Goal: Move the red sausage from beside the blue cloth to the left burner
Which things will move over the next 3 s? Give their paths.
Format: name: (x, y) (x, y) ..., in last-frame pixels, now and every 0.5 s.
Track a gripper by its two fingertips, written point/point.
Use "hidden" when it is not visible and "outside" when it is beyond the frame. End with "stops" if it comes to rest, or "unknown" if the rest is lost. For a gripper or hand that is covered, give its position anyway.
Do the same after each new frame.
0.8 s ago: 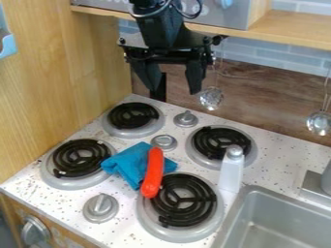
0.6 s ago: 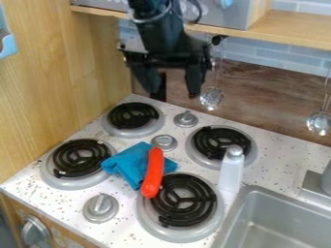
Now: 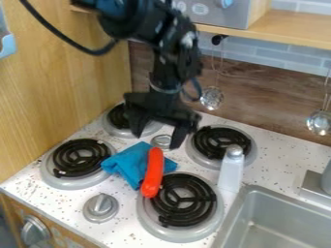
red sausage: (154, 173) (154, 173) (164, 170) (166, 169) (151, 158) (124, 143) (110, 133)
black robot gripper: (137, 137)/(173, 149) (144, 161)/(177, 177) (152, 166)/(182, 181) (154, 169)/(177, 178) (140, 161)/(161, 167) (114, 146)/(134, 153) (102, 135)/(118, 143)

